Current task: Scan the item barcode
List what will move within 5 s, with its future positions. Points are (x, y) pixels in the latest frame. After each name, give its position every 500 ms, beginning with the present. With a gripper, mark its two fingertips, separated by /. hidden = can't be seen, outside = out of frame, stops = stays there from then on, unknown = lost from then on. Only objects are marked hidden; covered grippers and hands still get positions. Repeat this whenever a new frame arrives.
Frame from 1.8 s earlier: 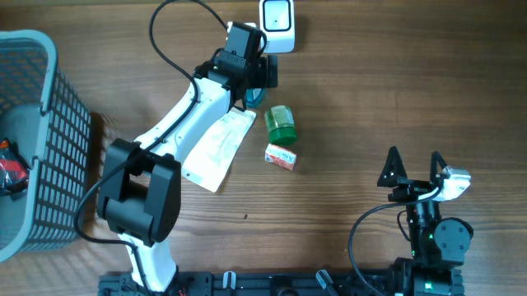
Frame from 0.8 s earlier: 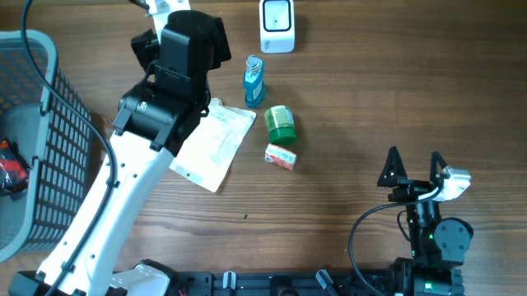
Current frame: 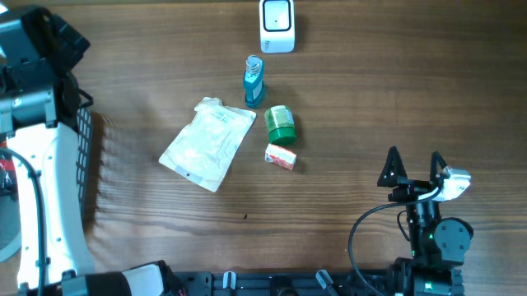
black and red packet: (10, 168) (10, 168) (10, 168) (10, 168) (11, 166) (11, 165) (14, 158) (15, 152) (17, 91) (148, 90) (234, 131)
robot's left gripper: (20, 66)/(58, 29) outside outside/(2, 121) outside/(20, 127) outside/(33, 143) (6, 166)/(39, 142) (15, 158)/(29, 147) (24, 142)/(25, 142) outside (190, 64)/(190, 64) (245, 133)/(245, 133)

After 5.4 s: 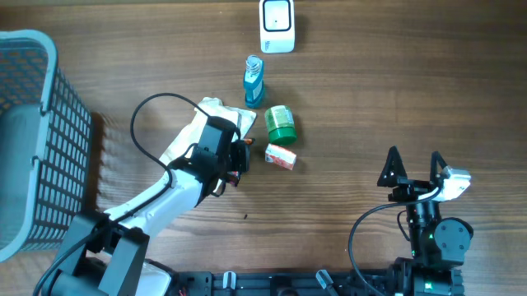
robot's left gripper: (237, 147)/(246, 148) (195, 77)/(240, 84) outside/(84, 71) (7, 82)/(91, 56) outside/(54, 57) (10, 80)/(81, 55) (19, 78)/(91, 62) outside/(55, 86) outside/(43, 88) outside/(57, 89) (28, 132)/(87, 102)
robot's right gripper: (394, 148)/(434, 152) (394, 148)/(434, 152) (394, 148)/(434, 152) (394, 148)/(434, 152) (394, 148)/(434, 152) (394, 148)/(434, 152) (394, 148)/(434, 152) (398, 145)/(438, 151) (393, 112)/(434, 112) (299, 61)/(341, 59) (281, 42)/(324, 50)

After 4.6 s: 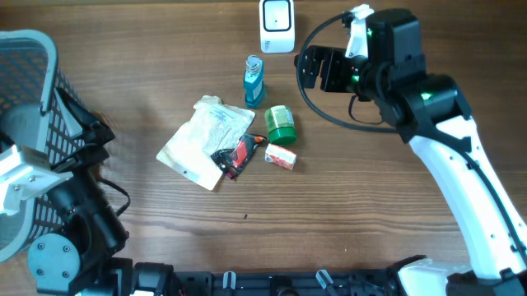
blue mouthwash bottle: (254, 82) (254, 82) (254, 82) (254, 82) (254, 82) (254, 82) (253, 83) (252, 83) (255, 86) (264, 93) (273, 99)
green-lidded jar: (281, 125) (281, 125) (281, 125) (281, 125) (281, 125) (281, 125) (281, 125) (281, 125) (283, 125) (289, 125) (295, 126)
robot's left gripper: outside/(58, 89) (29, 132)/(88, 103) (29, 132)/(88, 103) (29, 132)/(88, 103) (29, 132)/(88, 103) (29, 132)/(88, 103) (29, 132)/(88, 103) (30, 132)/(89, 103) (56, 155)/(112, 134) (71, 186)/(125, 172) (71, 186)/(125, 172)
robot's right gripper: (297, 59)/(338, 62) (281, 42)/(324, 50) (273, 38)/(315, 49) (255, 11)/(297, 24) (248, 17)/(288, 35) (238, 53)/(276, 67) (229, 70)/(266, 82) (238, 67)/(263, 74) (246, 71)/(260, 73) (254, 79)/(268, 78) (266, 86)/(281, 83)

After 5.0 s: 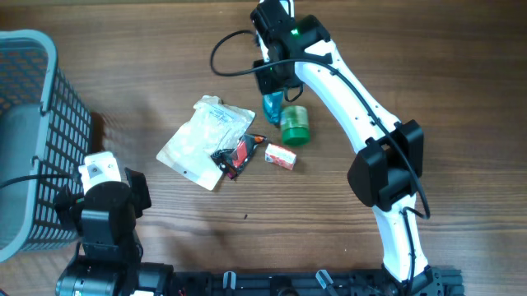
blue mouthwash bottle: (273, 99) (289, 90) (293, 87) stops
robot's right gripper: (266, 86)/(281, 83) (298, 78)/(304, 92) (284, 53)/(299, 87) (283, 65)/(306, 96) (284, 60)/(327, 79) (275, 48)/(321, 46) (274, 71)/(314, 65) (275, 83)/(314, 77) (279, 90)/(317, 83) (280, 94)/(318, 87) (281, 94)/(319, 86)

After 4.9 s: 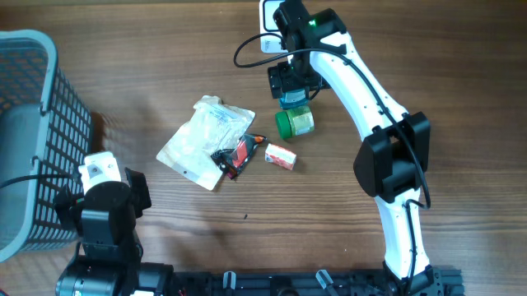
robot's right gripper: (280, 94)/(318, 86) (283, 95)/(320, 84) (285, 99)/(320, 83) (285, 98)/(317, 85) (281, 89)/(317, 73) (279, 88)/(315, 71) (286, 88)/(321, 73) (286, 90)/(320, 76) (290, 93)/(318, 82) (283, 89)/(320, 85) (287, 82)/(322, 85)

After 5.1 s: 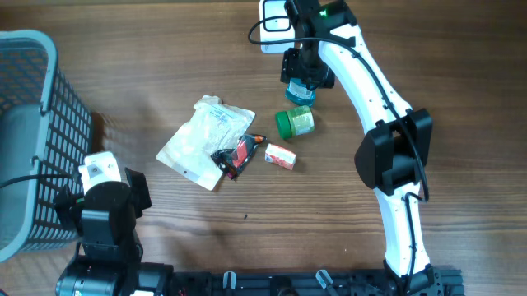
blue mouthwash bottle: (302, 85) (296, 87) (252, 86) (251, 75) (251, 64) (249, 49) hidden hidden (248, 1) (251, 3) (261, 8)
robot's right gripper: (290, 81)/(318, 84) (284, 88)/(312, 93) (252, 73)/(271, 93) (255, 46)/(269, 74) (254, 44)/(267, 73) (252, 33)/(264, 59) (271, 17)/(294, 25) outside (255, 4)/outside (254, 16)/outside (278, 19)/(286, 1)

